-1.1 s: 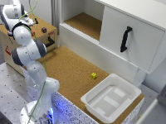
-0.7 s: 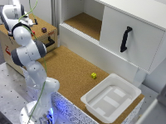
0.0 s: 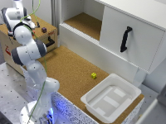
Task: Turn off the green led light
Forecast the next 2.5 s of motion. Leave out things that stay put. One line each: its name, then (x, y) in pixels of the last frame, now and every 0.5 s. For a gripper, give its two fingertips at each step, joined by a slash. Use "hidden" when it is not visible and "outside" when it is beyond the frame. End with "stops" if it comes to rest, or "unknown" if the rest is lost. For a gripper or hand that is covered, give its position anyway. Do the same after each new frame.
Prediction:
gripper: (23, 34)/(23, 34) (22, 33)/(22, 33) (21, 29)/(19, 30) (33, 26)/(24, 29) (45, 24)/(37, 28) (49, 24)/(41, 28)

